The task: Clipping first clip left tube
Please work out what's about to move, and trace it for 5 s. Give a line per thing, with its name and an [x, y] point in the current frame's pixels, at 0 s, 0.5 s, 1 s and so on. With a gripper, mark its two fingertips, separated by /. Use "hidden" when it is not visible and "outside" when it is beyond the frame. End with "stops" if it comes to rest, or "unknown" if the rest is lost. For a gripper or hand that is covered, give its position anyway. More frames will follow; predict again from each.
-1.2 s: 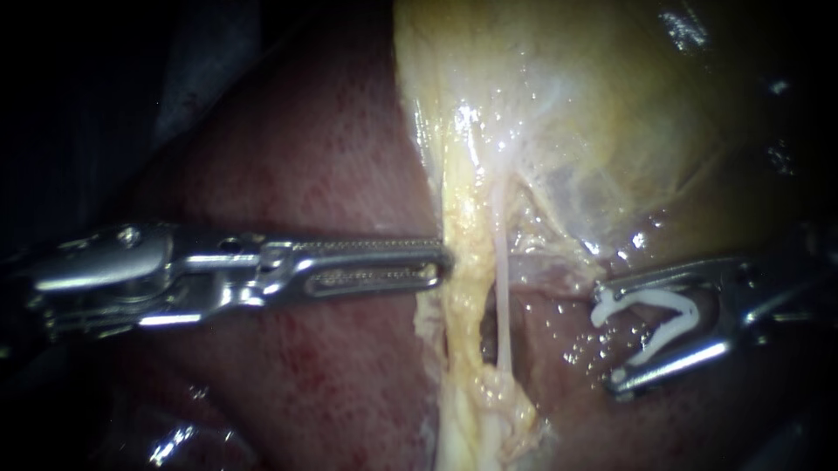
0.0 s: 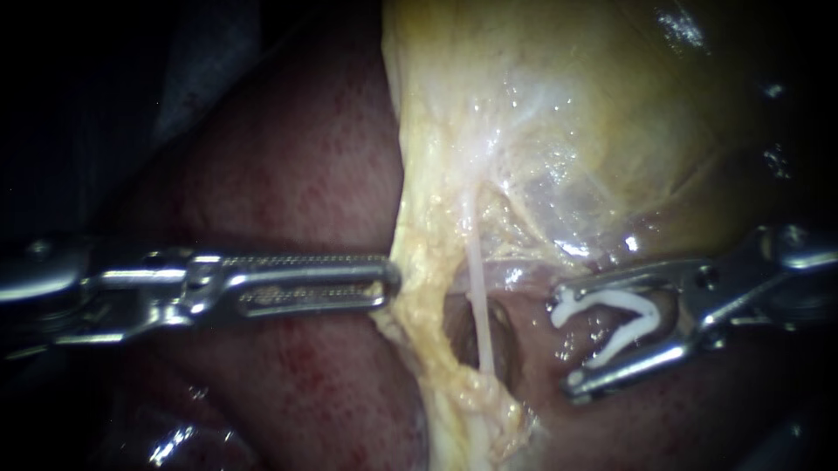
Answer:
white surgical clip: [606, 326] [534, 344] [494, 357] [476, 368] [456, 383] [441, 395] [457, 377] [479, 355] [457, 365] [433, 389] [433, 391]
right gripper: [554, 293]/[568, 394] [487, 310]/[491, 408] [452, 323]/[449, 420] [437, 334]/[432, 430] [417, 353]/[413, 442] [396, 373]/[398, 449] [414, 355]/[412, 430] [438, 330]/[431, 411] [416, 338]/[409, 421] [390, 366]/[392, 436] [392, 370]/[392, 440]

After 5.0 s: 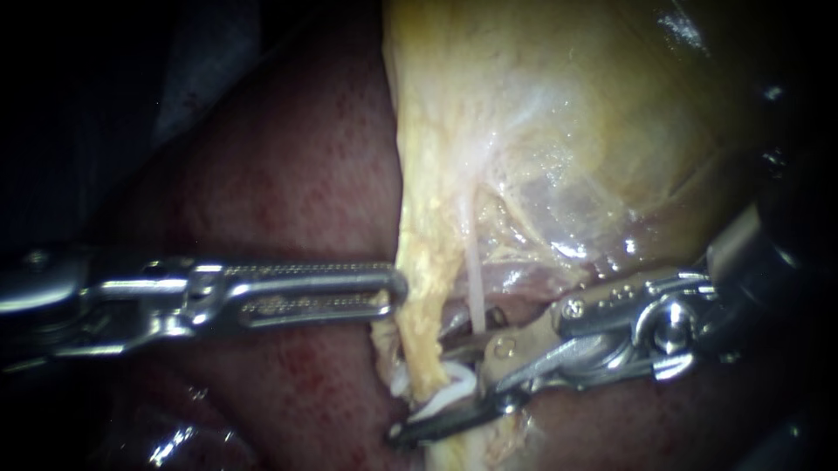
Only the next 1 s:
right gripper: [392, 370]/[392, 440] [395, 401]/[396, 423] [395, 403]/[397, 421]

